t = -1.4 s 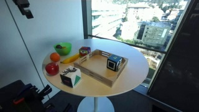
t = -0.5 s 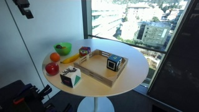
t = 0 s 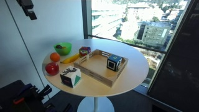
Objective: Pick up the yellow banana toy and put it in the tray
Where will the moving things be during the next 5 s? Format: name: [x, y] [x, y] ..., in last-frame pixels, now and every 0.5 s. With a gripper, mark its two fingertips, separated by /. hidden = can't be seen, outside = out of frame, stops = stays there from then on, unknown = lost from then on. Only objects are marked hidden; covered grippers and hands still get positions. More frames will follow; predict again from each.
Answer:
gripper: [34, 20]/[29, 17] [44, 23]/[39, 19] [53, 26]/[46, 23] [59, 28]/[51, 25] [66, 30]/[57, 28] [67, 33]/[59, 31] [67, 33]/[59, 31] [69, 41]/[61, 38] [72, 46]/[64, 44] [74, 51]/[66, 49] [75, 55]/[67, 52]

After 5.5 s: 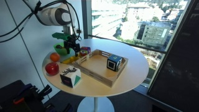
yellow toy banana: [71, 59] [71, 59] [71, 59] [71, 59] [73, 58] [75, 54] [76, 51] [78, 48] [82, 51] [85, 54] [86, 58]
gripper: [76, 56]/[69, 54] [78, 57]/[71, 55] [79, 58]/[72, 56] [78, 59]/[72, 58] [78, 58]/[75, 57] [80, 54]/[77, 53] [81, 50]/[78, 49] [83, 49]/[80, 48] [87, 51]/[84, 50] [90, 55]/[88, 54] [91, 59]/[88, 58]

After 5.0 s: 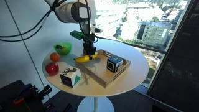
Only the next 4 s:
yellow toy banana: [86, 58] [94, 64] stops
gripper: [91, 59]/[88, 58] [92, 60]/[87, 56] [88, 58]/[83, 54] [83, 55]/[77, 51] [76, 49]/[69, 47] [72, 42]/[65, 40] [70, 35]/[63, 33] [69, 31]/[61, 29] [69, 31]/[61, 29]

